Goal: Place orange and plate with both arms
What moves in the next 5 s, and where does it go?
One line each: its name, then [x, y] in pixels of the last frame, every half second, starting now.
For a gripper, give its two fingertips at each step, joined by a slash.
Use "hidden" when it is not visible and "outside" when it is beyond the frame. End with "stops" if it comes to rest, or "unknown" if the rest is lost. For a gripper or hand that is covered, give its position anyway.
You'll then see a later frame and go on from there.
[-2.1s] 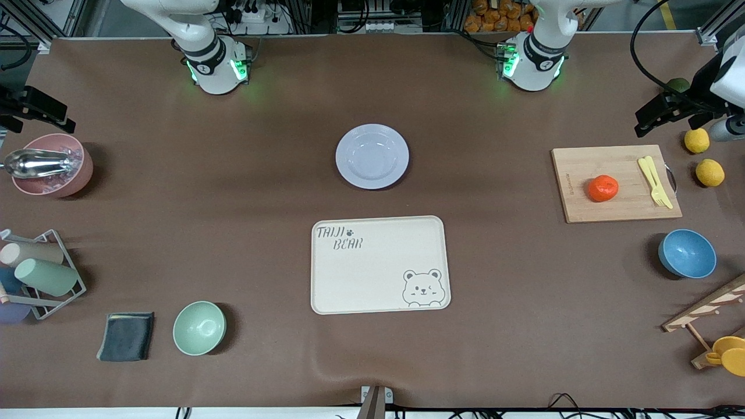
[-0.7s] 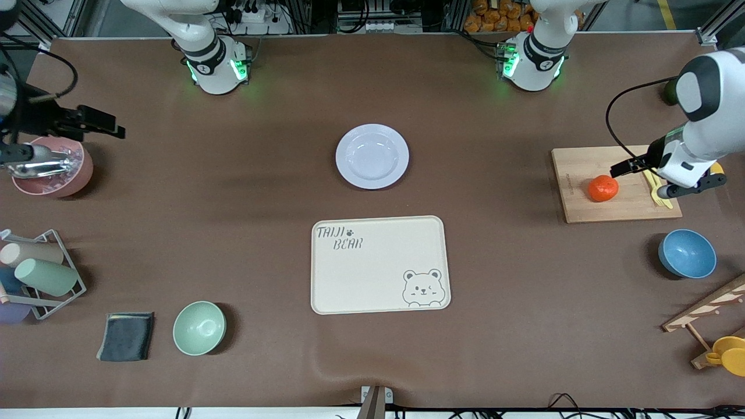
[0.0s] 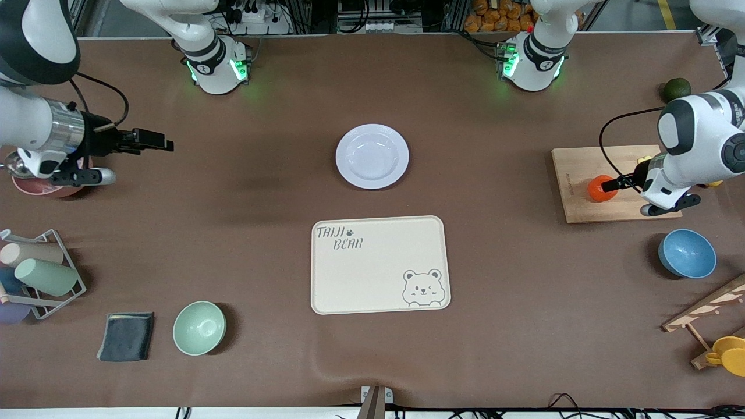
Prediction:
orange: [602, 189] [602, 189] [602, 189] [600, 192] [567, 195] hidden hidden hidden hidden hidden [371, 162]
robot's left gripper: [606, 187]/[635, 179] [600, 191]/[629, 183] [594, 193]/[621, 185] [594, 194]/[614, 189] [570, 198]/[595, 197] [472, 177]/[497, 173] [398, 155]/[421, 149] [366, 164]/[387, 155] [362, 167]/[379, 157] [360, 179]/[385, 163] [408, 197]/[435, 174]
robot's right gripper: [140, 150]/[171, 147] [178, 156]/[206, 152] [204, 155]/[229, 152] [220, 157]/[245, 153] [235, 160]/[258, 158] [244, 161]/[267, 159] [251, 157]/[272, 154] [270, 153]/[290, 149] [286, 159]/[303, 154] [294, 168]/[311, 159] [309, 166]/[326, 154]

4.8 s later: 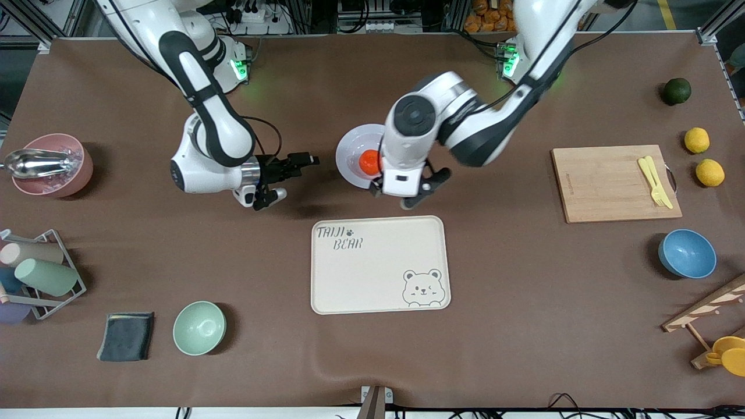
orange: [371, 162] [371, 162] [371, 162] [371, 162] [375, 163] [381, 179] [384, 207] [378, 243] [376, 268] stops
white plate: [372, 156] [372, 156] [372, 156] [372, 156] [376, 157] [382, 172] [386, 202] [381, 238] [379, 263] stops
robot's left gripper: [381, 190]/[407, 170] [445, 199]/[476, 176] [516, 192]/[556, 176] [622, 172]/[669, 166] [632, 158]/[678, 155] [635, 148]/[682, 146] stops
robot's right gripper: [301, 172]/[317, 161] [323, 160]/[340, 149] [333, 159]/[350, 150] [345, 156]/[357, 150] [353, 155]/[355, 154] [360, 163]/[362, 162] [364, 196]/[366, 196] [357, 237]/[359, 237] [356, 249]/[358, 250] [340, 260]/[354, 261] [274, 274]/[299, 272]

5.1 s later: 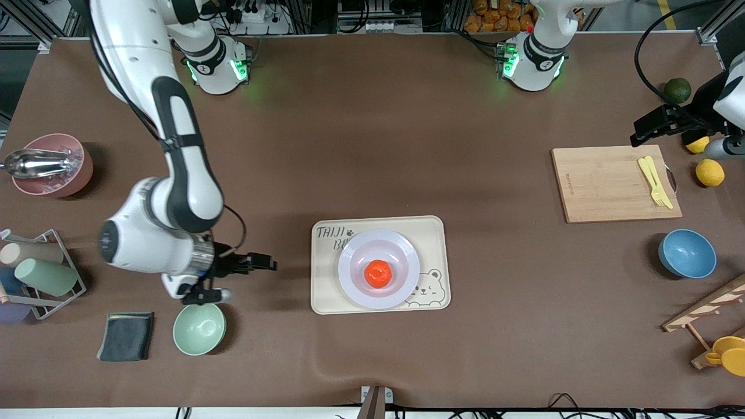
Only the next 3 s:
robot's right gripper: [251, 271]/[277, 268] [155, 243]/[190, 236] [60, 195]/[104, 188] [29, 144]/[81, 142] [21, 142]/[71, 142] [33, 147]/[81, 146] [33, 147]/[81, 146]

